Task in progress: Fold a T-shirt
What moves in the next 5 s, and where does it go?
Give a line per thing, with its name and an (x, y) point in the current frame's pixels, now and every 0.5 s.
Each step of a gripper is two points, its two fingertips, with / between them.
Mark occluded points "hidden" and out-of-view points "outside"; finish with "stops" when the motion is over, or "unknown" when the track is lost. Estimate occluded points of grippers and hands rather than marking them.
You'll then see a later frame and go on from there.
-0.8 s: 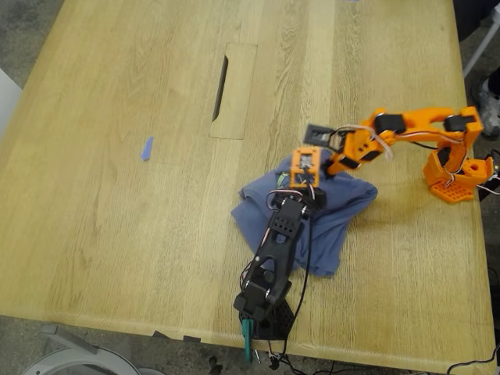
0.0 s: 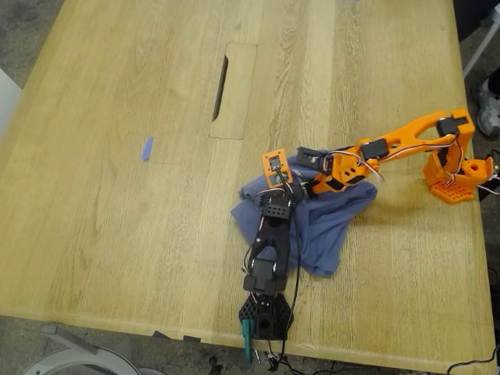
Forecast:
left gripper: (298, 193)/(294, 195) (270, 197)/(266, 200) (259, 198)/(255, 202) (286, 193)/(282, 195) (286, 208)/(282, 210) (275, 214)/(271, 216) (256, 220)/(253, 223) (238, 227)/(235, 231) (212, 238)/(209, 242) (216, 262)/(216, 267) (216, 282)/(217, 287)
right gripper: (302, 187)/(303, 191) (329, 187)/(331, 192) (348, 175)/(350, 180) (318, 167)/(320, 171) (298, 177)/(300, 182) (306, 183)/(308, 188) (329, 167)/(330, 172) (351, 151)/(352, 156) (380, 102)/(382, 106) (438, 110)/(440, 114) (445, 112)/(448, 114)

